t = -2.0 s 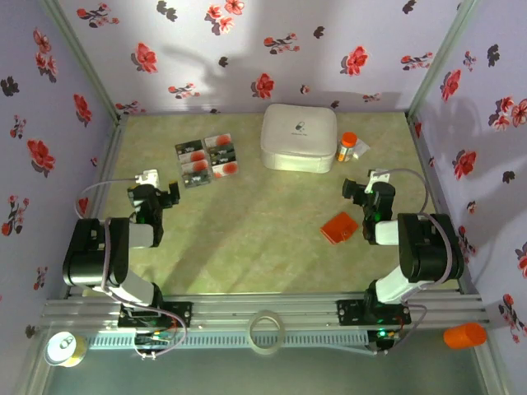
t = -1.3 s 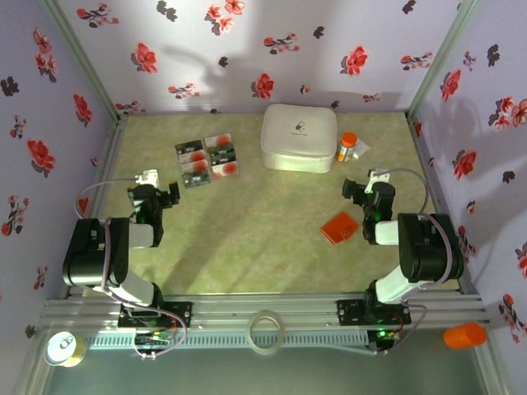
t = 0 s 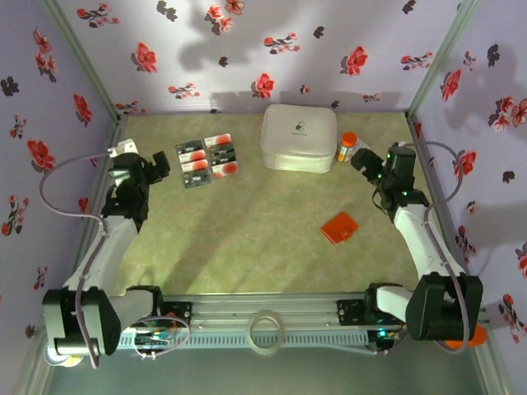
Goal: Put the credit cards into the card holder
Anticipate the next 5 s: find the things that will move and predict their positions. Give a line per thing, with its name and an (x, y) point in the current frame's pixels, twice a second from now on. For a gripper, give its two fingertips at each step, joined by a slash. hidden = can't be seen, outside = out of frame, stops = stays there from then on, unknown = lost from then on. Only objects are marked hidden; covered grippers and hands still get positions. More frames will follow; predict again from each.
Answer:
orange card holder: (339, 228) (339, 228) (339, 228) (339, 228) (339, 228) (339, 228) (339, 227) (337, 224) (328, 218) (290, 198) (251, 189)
robot's left gripper: (126, 166)/(157, 155) (171, 195)/(200, 187) (156, 178)/(183, 165) (161, 178)/(186, 166) (186, 185)/(212, 177) (201, 189)/(227, 182) (207, 192)/(233, 187) (211, 194)/(238, 190) (211, 194)/(238, 190) (212, 182)/(234, 172) (228, 177)/(240, 165)
robot's right gripper: (360, 156)/(380, 172) (338, 210)/(355, 226) (336, 217)/(353, 233) (336, 225)/(353, 239) (338, 227)/(347, 236) (336, 234)/(344, 244) (333, 233)/(340, 242) (337, 235)/(339, 238) (334, 233)/(335, 233) (293, 203)/(293, 203) (259, 197)/(259, 197)

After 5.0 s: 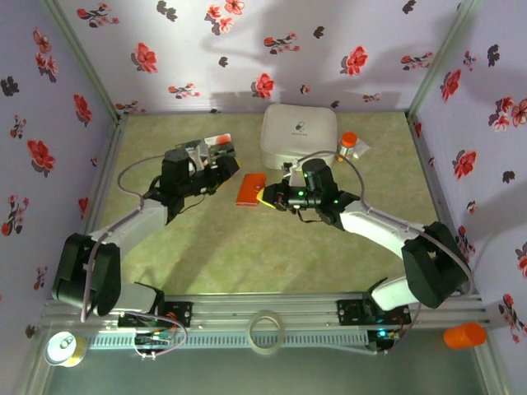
orange card holder: (251, 189) (241, 188) (239, 185) (238, 187) (238, 192) (239, 194) (238, 200) (243, 192) (246, 180) (250, 169) (252, 164)
robot's left gripper: (229, 177)/(240, 165) (234, 180)/(242, 170) (238, 175)/(240, 170) (239, 175)/(239, 174) (237, 179)/(238, 178) (239, 180)/(240, 179) (239, 186)/(240, 185) (242, 180)/(243, 179) (242, 165)/(243, 164) (245, 155)/(246, 154) (247, 153)/(247, 152)
robot's right gripper: (259, 197)/(259, 197) (249, 195)/(249, 195) (247, 194)/(247, 195) (253, 200)/(257, 202) (257, 196)/(273, 198) (244, 195)/(262, 197) (247, 202)/(254, 203) (280, 216)/(285, 217) (280, 195)/(295, 201) (259, 169)/(274, 179) (263, 161)/(267, 167)

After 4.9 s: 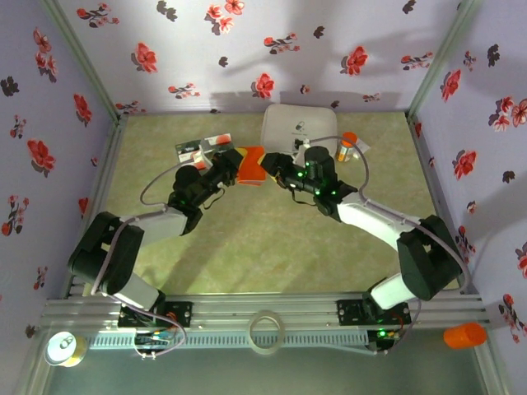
orange card holder: (251, 165) (253, 160) (255, 155) (257, 150) (260, 152) (263, 153) (267, 159) (272, 180) (272, 192) (269, 200) (264, 211)
robot's left gripper: (246, 152)/(246, 151) (248, 148)/(248, 147) (249, 143)/(249, 142) (251, 137)/(251, 136) (253, 135)/(253, 134) (257, 134)/(256, 133) (248, 155)/(246, 138) (236, 158)/(251, 144) (245, 174)/(274, 177) (231, 183)/(261, 190) (220, 202)/(248, 211)
robot's right gripper: (260, 161)/(266, 167) (269, 161)/(271, 166) (270, 160)/(271, 164) (269, 154)/(270, 160) (270, 150)/(269, 152) (273, 150)/(273, 151) (277, 158)/(277, 158) (280, 181)/(280, 181) (279, 191)/(279, 191) (278, 198)/(278, 198) (275, 208)/(276, 209)

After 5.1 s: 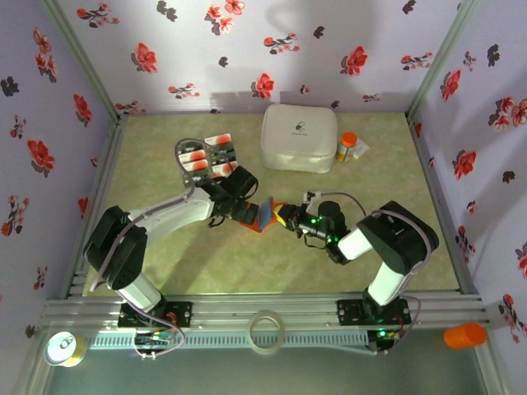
orange card holder: (263, 214) (263, 220) (263, 225) (263, 226) (263, 226) (262, 226) (262, 226) (260, 228) (257, 233) stops
robot's left gripper: (221, 204)/(248, 213) (223, 208)/(250, 219) (226, 208)/(251, 220) (227, 207)/(252, 219) (226, 208)/(252, 220) (227, 207)/(252, 219) (227, 207)/(252, 219) (224, 208)/(250, 221) (220, 216)/(246, 228) stops
robot's right gripper: (274, 211)/(275, 211) (273, 222)/(273, 223) (277, 221)/(281, 227) (283, 210)/(294, 215) (284, 221)/(293, 223) (283, 217)/(290, 219) (278, 218)/(286, 220) (283, 222)/(284, 222) (286, 230)/(287, 230) stops

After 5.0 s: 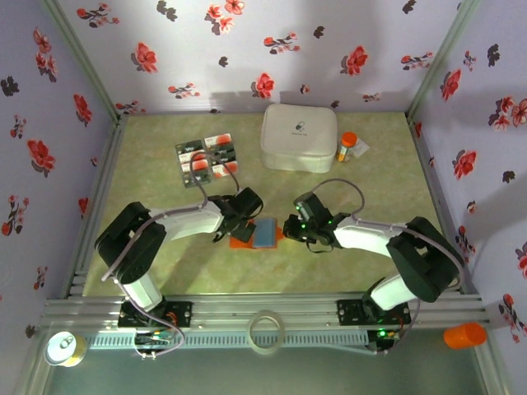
robot's left gripper: (218, 217)/(243, 230) (218, 216)/(243, 230) (218, 216)/(243, 230) (217, 218)/(242, 230) (226, 213)/(254, 222) (251, 213)/(277, 211) (254, 221)/(276, 214) (241, 226)/(260, 214) (237, 229)/(258, 219) (235, 232)/(258, 227) (230, 235)/(254, 235)
robot's right gripper: (286, 230)/(288, 231) (278, 217)/(281, 219) (266, 226)/(267, 226) (269, 232)/(269, 232) (268, 232)/(269, 232) (268, 232)/(268, 232) (268, 233)/(268, 233) (269, 235)/(269, 235) (269, 234)/(269, 234) (271, 230)/(271, 230) (268, 226)/(268, 226)

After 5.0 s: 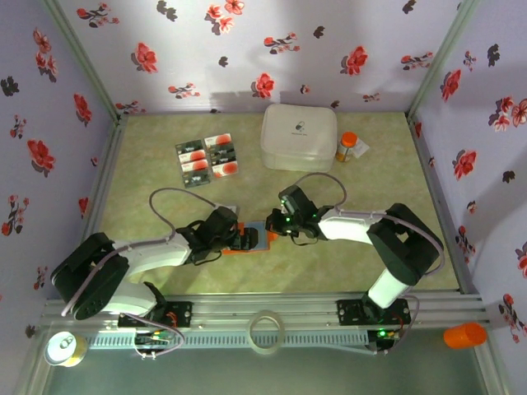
robot's left gripper: (230, 235)/(254, 236) (228, 234)/(252, 237) (227, 233)/(253, 237) (227, 232)/(252, 237) (229, 232)/(246, 236) (232, 232)/(247, 235) (232, 232)/(248, 235) (225, 228)/(252, 233) (209, 216)/(236, 215) (190, 213)/(217, 207) (191, 220)/(217, 214)
robot's right gripper: (268, 225)/(268, 226) (262, 222)/(263, 222) (262, 226)/(262, 226) (257, 227)/(257, 227) (256, 227)/(256, 227) (252, 222)/(261, 225) (249, 223)/(257, 225) (245, 219)/(252, 222) (238, 213)/(248, 219) (225, 220)/(236, 226) (226, 221)/(236, 227)

